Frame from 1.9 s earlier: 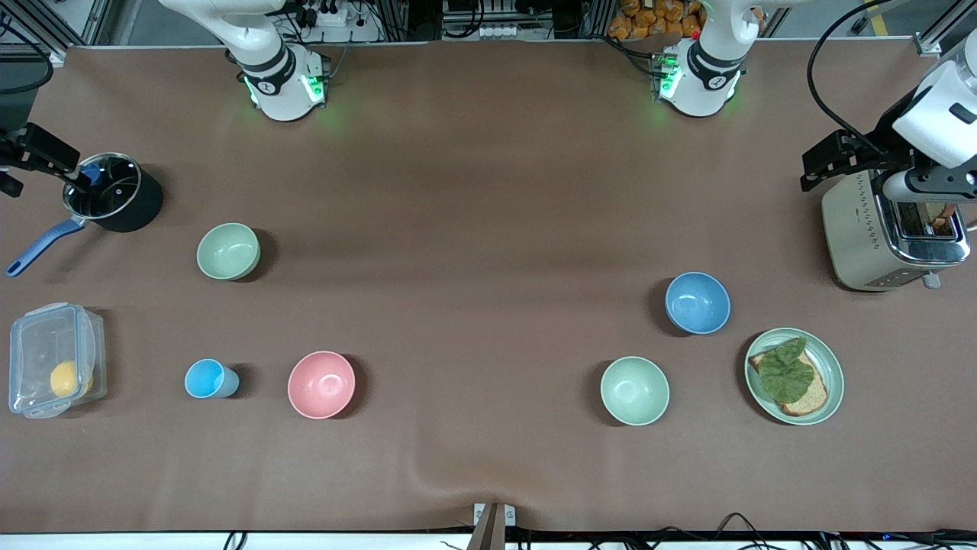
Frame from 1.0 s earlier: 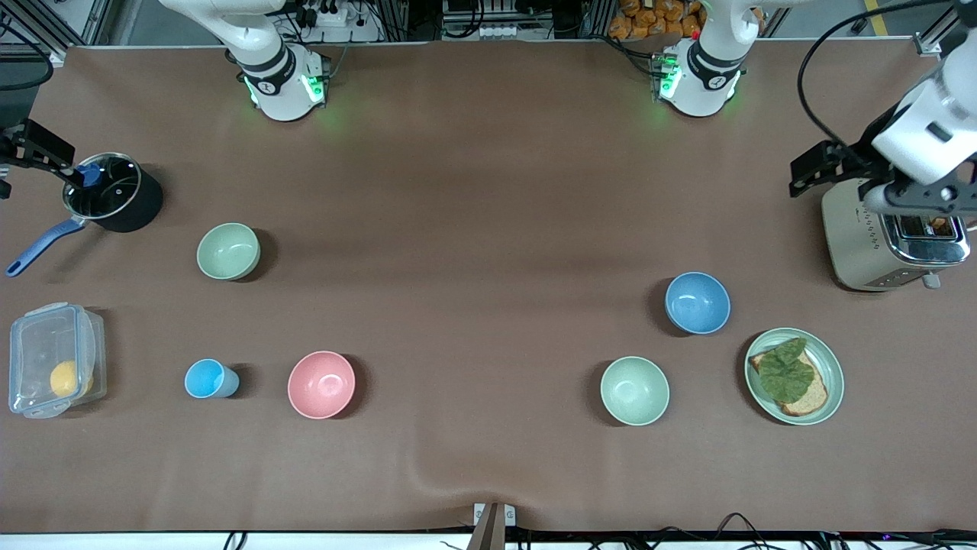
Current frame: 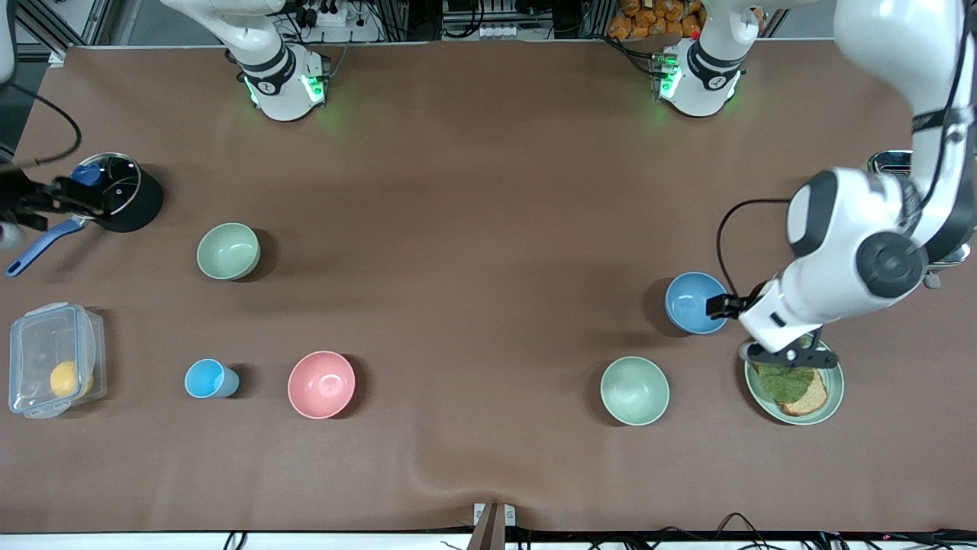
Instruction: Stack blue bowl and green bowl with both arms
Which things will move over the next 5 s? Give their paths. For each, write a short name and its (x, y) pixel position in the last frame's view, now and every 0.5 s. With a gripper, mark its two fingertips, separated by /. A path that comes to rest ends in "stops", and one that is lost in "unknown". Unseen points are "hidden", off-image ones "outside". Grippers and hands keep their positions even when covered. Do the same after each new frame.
green bowl: (229, 251) (229, 251) (229, 251) (229, 251) (230, 251) (233, 252) (243, 251) (262, 251) (293, 252) (346, 246) (422, 229)
blue bowl: (698, 302) (698, 302) (696, 302) (694, 301) (693, 301) (693, 301) (693, 301) (693, 301) (691, 303) (681, 314) (655, 304)
robot's left gripper: (714, 316)/(764, 320) (689, 323)/(732, 327) (681, 319)/(722, 323) (683, 322)/(724, 326) (697, 326)/(739, 329) (698, 326)/(740, 329) (693, 321)/(734, 323) (691, 319)/(731, 321) (701, 320)/(716, 321) (718, 320)/(720, 320) (690, 310)/(693, 310)
robot's right gripper: (49, 226)/(107, 217) (86, 249)/(137, 241) (124, 255)/(168, 249) (154, 259)/(194, 251) (182, 261)/(213, 255) (201, 261)/(203, 260) (214, 258)/(216, 258) (234, 255)/(235, 255) (265, 253)/(267, 253) (317, 244)/(319, 244) (398, 222)/(400, 222)

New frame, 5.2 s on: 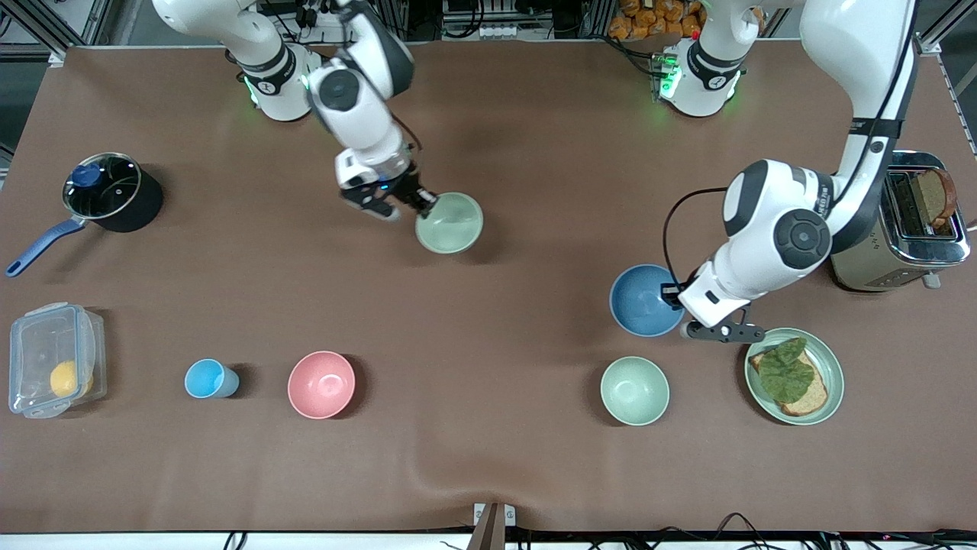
green bowl: (449, 223) (486, 213) (496, 220) (496, 220) (496, 220) (496, 220) (496, 220) hidden hidden hidden hidden
blue bowl: (646, 301) (620, 292) (601, 282) (580, 257) (545, 230) (522, 220) (504, 217) (495, 218) stops
robot's left gripper: (673, 306)/(676, 306) (647, 297)/(650, 297) (628, 284)/(631, 284) (606, 263)/(608, 263) (568, 229)/(570, 229) (532, 215)/(534, 215) (523, 217)/(526, 217) (509, 217)/(525, 217) (515, 235)/(554, 234) (587, 255)/(636, 248) (655, 272)/(709, 264)
robot's right gripper: (425, 214)/(427, 215) (463, 203)/(465, 204) (469, 212)/(485, 222) (442, 210)/(467, 236) (443, 212)/(453, 248) (448, 219)/(452, 255) (456, 219)/(457, 254) (457, 218)/(458, 254) (457, 218)/(459, 253) (442, 221)/(448, 254) (400, 222)/(413, 255)

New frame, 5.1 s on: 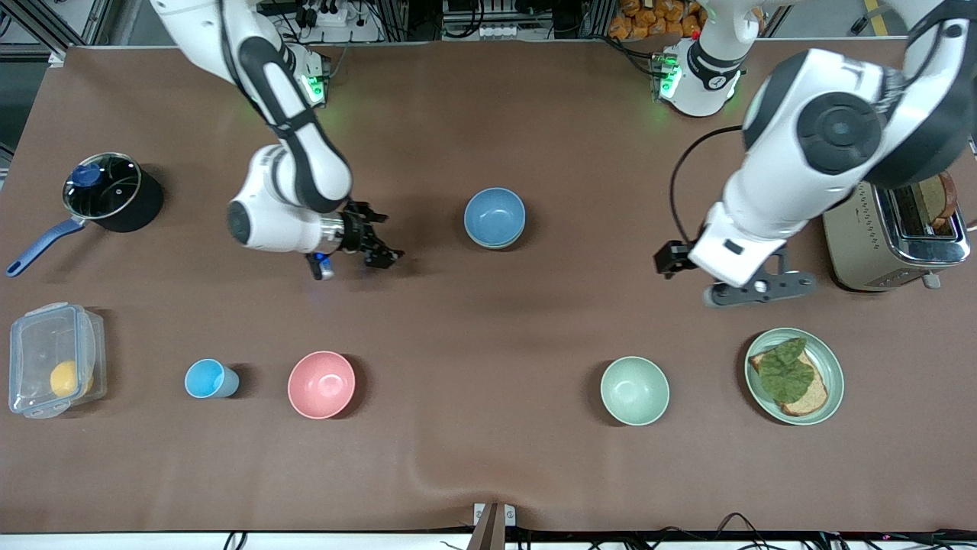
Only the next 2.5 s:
robot's left gripper: (669, 274)/(724, 265) (729, 256)/(787, 246) (767, 201)/(829, 196) (771, 190)/(833, 186) (766, 183)/(828, 185) (784, 186)/(845, 193)
robot's right gripper: (385, 219)/(401, 252) (293, 193)/(317, 227) (207, 189)/(235, 221) (131, 192)/(168, 221) (68, 189)/(113, 214) (37, 187)/(84, 206)

